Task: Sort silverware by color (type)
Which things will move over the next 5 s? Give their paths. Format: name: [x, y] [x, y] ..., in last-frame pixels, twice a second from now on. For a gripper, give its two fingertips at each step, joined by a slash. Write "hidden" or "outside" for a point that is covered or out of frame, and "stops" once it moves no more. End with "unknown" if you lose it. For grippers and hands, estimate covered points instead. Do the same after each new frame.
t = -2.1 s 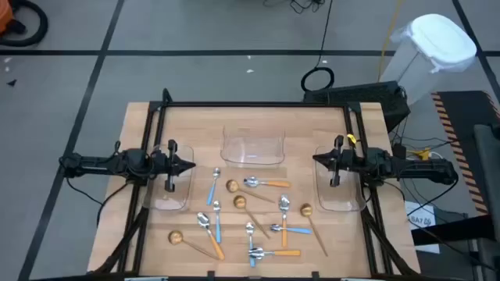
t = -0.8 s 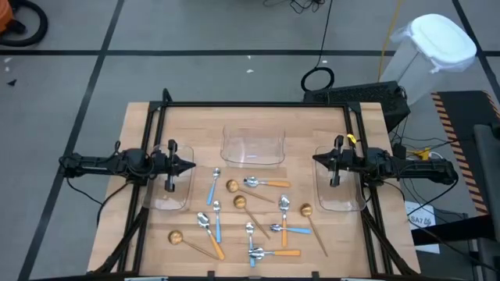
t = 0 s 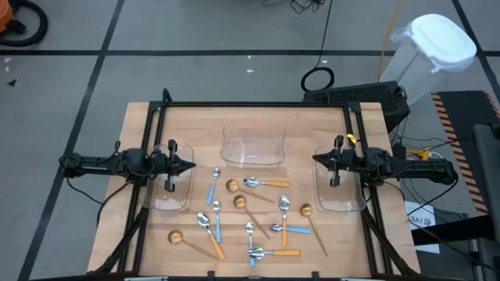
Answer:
robot's left gripper: [196, 165]/[196, 165] [196, 165]/[196, 165] [196, 165]/[196, 165] [196, 165]/[196, 165] [196, 165]/[196, 165] [196, 165]/[196, 165] [196, 165]/[196, 165] [196, 165]/[196, 166] [193, 160]/[193, 160] [198, 170]/[198, 170] [216, 196]/[216, 196]
robot's right gripper: [313, 157]/[313, 156] [313, 157]/[313, 156] [313, 157]/[313, 156] [312, 159]/[312, 158] [315, 156]/[315, 156] [307, 150]/[307, 150] [292, 173]/[292, 173] [282, 194]/[282, 194] [275, 202]/[275, 201] [265, 203]/[265, 202] [257, 196]/[257, 194]

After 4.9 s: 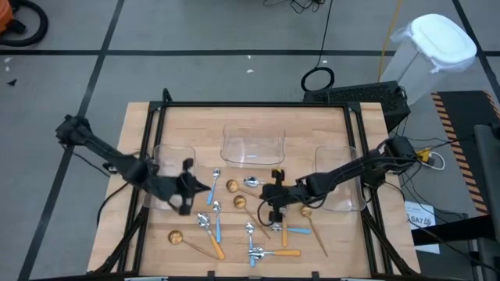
gold spoon: [248, 192] [248, 192] [248, 192] [248, 193] [246, 188] [255, 185] [263, 184] [266, 180] [288, 168] [309, 172] [322, 173]
robot's right gripper: [258, 197]/[259, 197] [253, 196]/[254, 191] [251, 196]/[252, 190] [251, 190]/[251, 189] [247, 187]/[247, 186] [257, 184]/[257, 184] [264, 183]/[265, 182] [267, 180]/[267, 179] [292, 168]/[292, 167] [318, 174]/[318, 173] [326, 174]/[327, 174]

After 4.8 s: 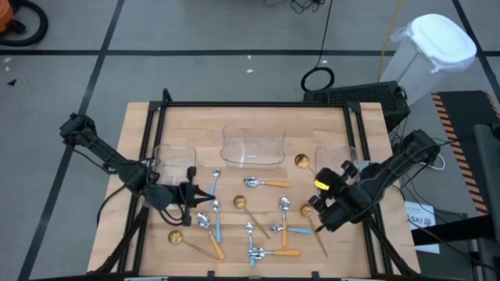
gold spoon: [315, 175] [334, 170] [334, 174] [334, 177] [334, 181] stops
robot's left gripper: [216, 198]/[216, 198] [217, 197]/[217, 197] [218, 193]/[218, 193] [218, 193]/[218, 193] [219, 193]/[219, 193] [219, 193]/[219, 193] [219, 193]/[219, 193] [226, 195]/[226, 195] [221, 204]/[221, 204] stops
robot's right gripper: [320, 176]/[320, 176] [336, 172]/[337, 171] [336, 175]/[336, 175] [333, 179]/[334, 179] [334, 181]/[336, 180] [330, 179]/[334, 177] [289, 198]/[292, 193] [258, 204]/[260, 200] [247, 209]/[249, 203] stops

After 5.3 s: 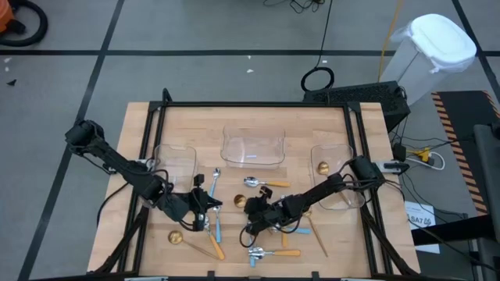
gold spoon: [252, 214] [250, 214] [247, 211] [265, 201] [288, 189] [312, 176] [319, 176] [327, 175] [330, 176] stops
robot's right gripper: [246, 207]/[247, 203] [242, 204]/[242, 204] [237, 202]/[237, 202] [252, 188]/[252, 188] [282, 170]/[283, 170] [307, 167]/[307, 167] [322, 162]/[322, 162] [326, 164]/[326, 164] [325, 165]/[325, 165] stops

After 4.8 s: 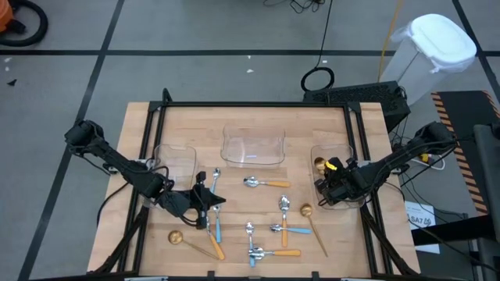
robot's left gripper: [226, 201]/[226, 201] [226, 201]/[226, 201] [226, 201]/[226, 201] [226, 201]/[226, 201] [226, 201]/[226, 201] [226, 197]/[226, 201] [219, 213]/[219, 220] [214, 229]/[211, 239] [210, 246]/[206, 262] [194, 254]/[189, 269] [194, 244]/[191, 253]
robot's right gripper: [324, 169]/[325, 168] [325, 169]/[325, 169] [324, 170]/[326, 168] [323, 170]/[326, 169] [323, 170]/[326, 168] [324, 169]/[329, 166] [324, 170]/[329, 166] [305, 182]/[308, 176] [290, 216]/[291, 208] [283, 263]/[282, 252] [283, 279]/[281, 268]

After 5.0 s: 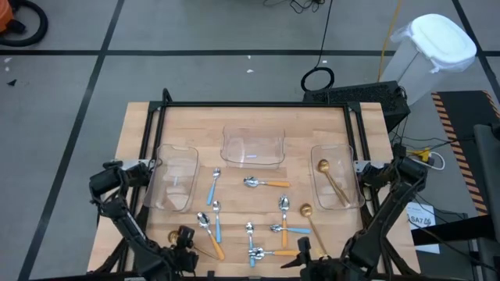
gold spoon: [191, 245] [191, 245] [192, 245] [193, 247] [194, 247] [195, 248] [200, 249] [212, 247] [225, 241] [233, 243] [236, 246]
robot's left gripper: [194, 244]/[191, 253] [195, 240]/[191, 250] [194, 247]/[193, 249] [197, 248]/[197, 248] [197, 248]/[197, 248] [197, 249]/[197, 249] [204, 251]/[204, 251] [217, 247]/[217, 247] [229, 241]/[229, 241] [237, 243]/[237, 243] [240, 245]/[240, 246]
robot's right gripper: [283, 279]/[281, 268] [277, 272]/[276, 261] [277, 273]/[275, 262] [277, 273]/[275, 262] [277, 272]/[275, 261] [277, 272]/[275, 261] [276, 271]/[275, 260] [269, 264]/[269, 253] [267, 258]/[266, 248] [260, 255]/[260, 244] [259, 255]/[259, 245]

